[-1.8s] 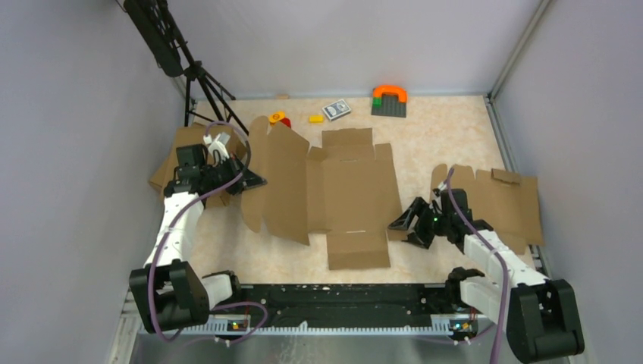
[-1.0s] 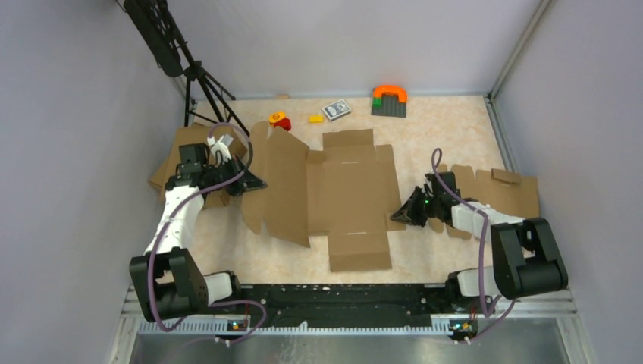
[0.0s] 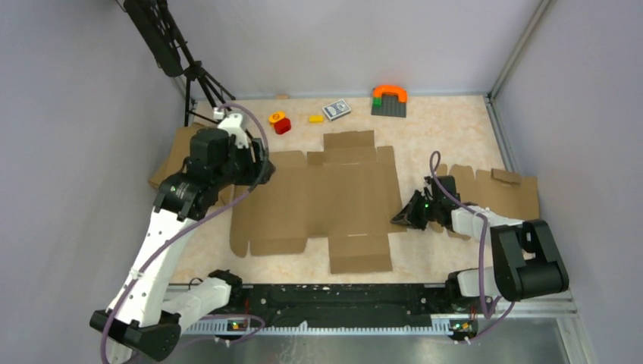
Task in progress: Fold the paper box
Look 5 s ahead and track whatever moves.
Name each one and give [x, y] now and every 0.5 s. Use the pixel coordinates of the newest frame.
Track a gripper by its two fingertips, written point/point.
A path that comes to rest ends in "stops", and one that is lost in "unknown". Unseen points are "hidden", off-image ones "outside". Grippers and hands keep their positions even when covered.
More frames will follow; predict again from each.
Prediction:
large die-cut cardboard box blank: [321, 202] [317, 205] [316, 205] [316, 205] [316, 205] [316, 205] [316, 204] [316, 203] [315, 206] [314, 209] [312, 213]
robot's left gripper: [257, 168]/[275, 168] [360, 226]/[360, 226] [388, 246]/[388, 246] [386, 248]/[386, 248] [392, 264]/[392, 264] [389, 242]/[389, 242] [391, 244]/[391, 244] [391, 239]/[391, 239] [394, 236]/[394, 236] [389, 243]/[389, 243] [384, 250]/[384, 250]
robot's right gripper: [392, 221]/[392, 221] [383, 231]/[383, 231] [386, 226]/[386, 226] [389, 226]/[389, 226] [388, 222]/[388, 222] [388, 221]/[388, 221] [392, 205]/[392, 205] [389, 208]/[389, 208] [390, 212]/[390, 212] [400, 181]/[400, 181] [400, 165]/[400, 165]

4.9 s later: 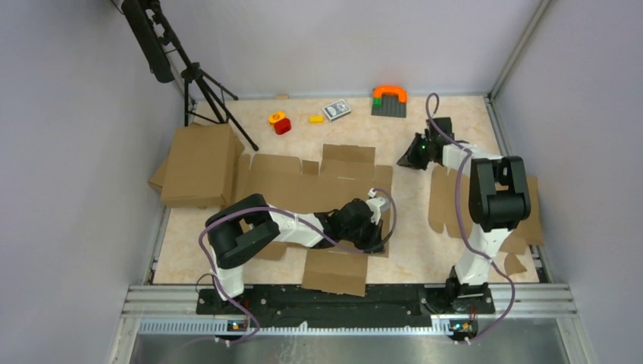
robot's right gripper: [399, 163]/[400, 163] [386, 166]/[386, 166] [386, 173]/[386, 173] [384, 190]/[384, 190] [384, 186]/[384, 186] [382, 188]/[382, 188] [380, 188]/[380, 188] [375, 189]/[375, 189] [380, 190]/[380, 190] [381, 190]/[381, 190] [385, 184]/[385, 184]

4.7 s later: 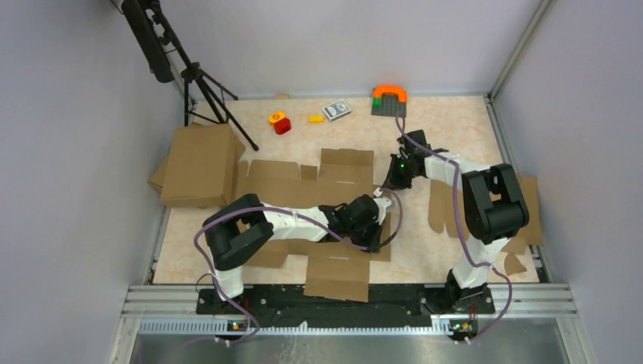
large die-cut cardboard box blank: [312, 219] [312, 219] [312, 219] [312, 219] [312, 219] [312, 219] [312, 217] [311, 215] [317, 212] [328, 207] [339, 205]
robot's left gripper: [379, 250]/[379, 250] [376, 249]/[376, 249] [373, 245]/[381, 251] [380, 243]/[388, 253] [379, 248]/[386, 262] [385, 258]/[387, 263] [382, 252]/[382, 252] [382, 241]/[382, 241] [380, 237]/[384, 243] [351, 213]/[366, 225] [270, 211]/[296, 208]
robot's right gripper: [383, 189]/[383, 189] [389, 183]/[389, 183] [399, 185]/[400, 185] [398, 207]/[403, 209] [397, 220]/[402, 222] [405, 212]/[410, 215] [396, 215]/[410, 222] [387, 211]/[398, 219] [382, 208]/[382, 208] [398, 205]/[398, 205] [409, 203]/[409, 203]

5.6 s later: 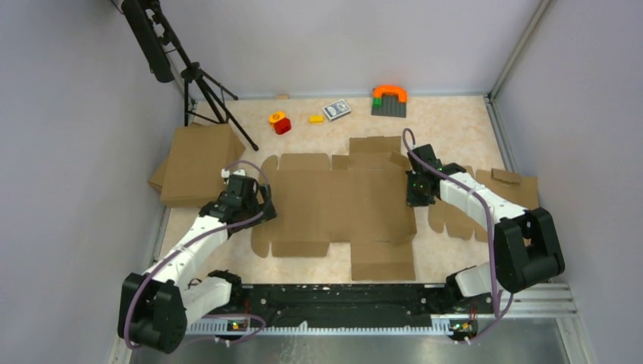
large die-cut cardboard box blank: [342, 205] [343, 204] [349, 204] [352, 205] [347, 204] [330, 200] [313, 198] [308, 200] [318, 201] [325, 203] [325, 203]
robot's left gripper: [247, 224]/[273, 214] [253, 226]/[278, 217] [276, 223]/[291, 217] [290, 223]/[303, 218] [286, 223]/[299, 218] [265, 207]/[281, 204] [235, 202]/[259, 193] [227, 199]/[248, 187] [248, 208]/[270, 200] [247, 213]/[270, 203] [254, 209]/[276, 202]
robot's right gripper: [412, 204]/[412, 204] [411, 205]/[411, 205] [411, 206]/[411, 206] [411, 205]/[411, 205] [405, 211]/[406, 211] [383, 209]/[384, 209] [377, 205]/[378, 205] [379, 204]/[380, 204] [389, 201]/[390, 202] [396, 204]/[402, 205] [391, 200]/[401, 201]

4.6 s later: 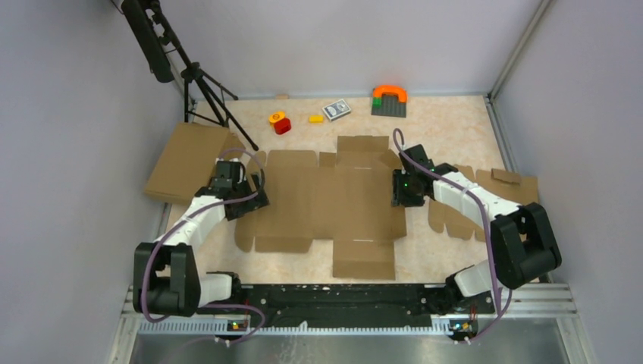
large die-cut cardboard box blank: [325, 203] [325, 203] [321, 203] [316, 202] [314, 203] [315, 203] [316, 206] [318, 210] [320, 213] [324, 219] [327, 224]
robot's left gripper: [244, 213]/[267, 203] [264, 207]/[287, 202] [309, 152]/[327, 153] [332, 128]/[349, 131] [338, 139]/[350, 137] [339, 146]/[350, 145] [348, 145]/[351, 147] [346, 142]/[346, 142] [354, 149]/[354, 149] [359, 158]/[359, 159] [359, 163]/[359, 163]
robot's right gripper: [394, 204]/[404, 204] [390, 200]/[397, 200] [390, 202]/[394, 202] [385, 197]/[389, 197] [385, 199]/[389, 199] [385, 198]/[388, 198] [384, 197]/[388, 197] [385, 196]/[389, 196] [388, 194]/[392, 194] [388, 191]/[398, 194] [386, 182]/[398, 189]

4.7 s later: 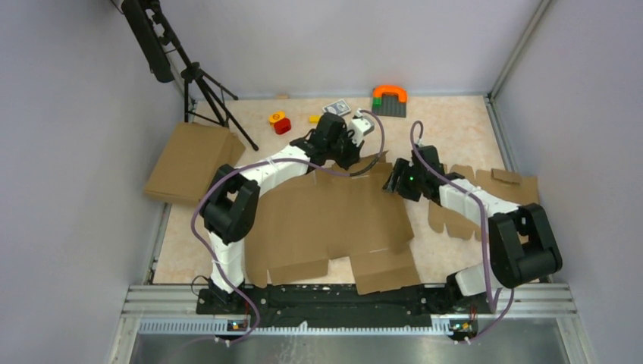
large die-cut cardboard box blank: [327, 222] [328, 226] [329, 231] [331, 223] [336, 210] [338, 222] [341, 216] [344, 204] [346, 200] stops
robot's left gripper: [359, 160]/[359, 160] [359, 164]/[360, 164] [359, 163]/[359, 164] [363, 153]/[363, 153] [369, 139]/[369, 139] [363, 156]/[363, 156] [367, 140]/[367, 140] [371, 125]/[371, 125] [371, 128]/[371, 128] [373, 136]/[373, 136] [373, 137]/[373, 137]
robot's right gripper: [385, 188]/[398, 193] [387, 176]/[399, 187] [392, 163]/[402, 185] [394, 156]/[403, 180] [397, 141]/[404, 165] [397, 141]/[403, 165] [397, 143]/[407, 166] [398, 131]/[411, 152] [404, 152]/[414, 158] [410, 167]/[413, 168] [418, 161]/[440, 174]

